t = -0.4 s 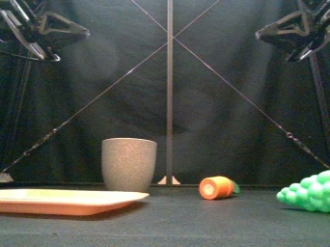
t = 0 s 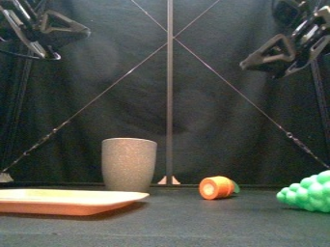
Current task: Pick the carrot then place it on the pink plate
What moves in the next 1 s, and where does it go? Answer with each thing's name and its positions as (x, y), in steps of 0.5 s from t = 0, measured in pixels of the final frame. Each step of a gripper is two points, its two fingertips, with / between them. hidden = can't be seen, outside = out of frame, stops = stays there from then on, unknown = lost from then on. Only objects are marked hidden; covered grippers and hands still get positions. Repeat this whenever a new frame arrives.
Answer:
right gripper: (240, 64)/(242, 68) (229, 138)/(226, 135) (229, 157)/(213, 154)

